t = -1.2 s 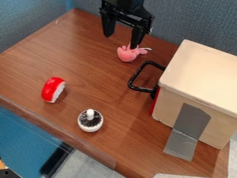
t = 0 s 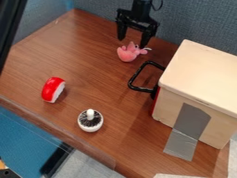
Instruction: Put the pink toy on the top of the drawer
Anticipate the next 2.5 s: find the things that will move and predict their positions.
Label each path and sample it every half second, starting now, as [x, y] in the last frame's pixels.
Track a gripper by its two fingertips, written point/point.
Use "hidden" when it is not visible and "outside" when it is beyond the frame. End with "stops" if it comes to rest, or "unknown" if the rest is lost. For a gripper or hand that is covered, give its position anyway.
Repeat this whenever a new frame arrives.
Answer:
pink plush toy: [130, 52] [129, 52] [136, 39] [161, 20] [185, 39] [201, 61]
black robot gripper: [121, 40]/[142, 48] [119, 49]/[137, 58] [128, 39]/[141, 45] [153, 21]/[167, 26] [176, 38]/[190, 45] [191, 60]/[206, 68]

